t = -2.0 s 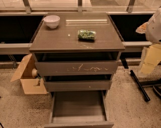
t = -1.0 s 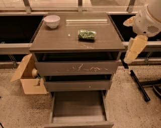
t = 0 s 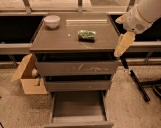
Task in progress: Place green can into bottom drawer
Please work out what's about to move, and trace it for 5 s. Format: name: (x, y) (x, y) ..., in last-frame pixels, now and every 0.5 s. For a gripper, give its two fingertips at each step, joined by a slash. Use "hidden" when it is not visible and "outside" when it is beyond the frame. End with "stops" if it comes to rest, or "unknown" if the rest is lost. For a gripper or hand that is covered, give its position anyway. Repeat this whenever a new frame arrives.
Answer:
green can: (87, 35) (87, 35) (87, 35) (87, 35) (87, 35) (87, 35) (87, 35) (89, 32) (92, 28) (89, 39) (87, 47)
robot gripper: (116, 55)/(116, 21) (106, 48)/(107, 19) (98, 44)/(100, 17) (94, 43)/(97, 18) (91, 43)/(93, 21) (88, 43)/(90, 24) (85, 40)/(86, 30) (87, 37)/(88, 26) (90, 33)/(91, 20) (87, 45)/(87, 32) (85, 52)/(85, 39)

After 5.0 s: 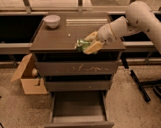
green can: (87, 47) (86, 63) (86, 79) (85, 87) (85, 88) (87, 97) (89, 104) (90, 105) (89, 105) (88, 104) (87, 105)
robot gripper: (85, 52)/(85, 39) (84, 68)/(84, 55) (84, 84)/(84, 72) (83, 92)/(84, 80) (83, 94)/(83, 81) (85, 102)/(85, 91) (87, 108)/(88, 98) (89, 110)/(89, 100) (88, 109)/(88, 100) (86, 108)/(87, 99) (86, 109)/(86, 100)

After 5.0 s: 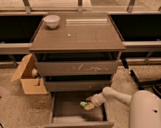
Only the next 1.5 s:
green can: (87, 105) (87, 105) (87, 107) (85, 109)
robot gripper: (86, 109)/(86, 100) (85, 109)/(86, 101) (85, 110)/(86, 102) (85, 114)/(87, 101)

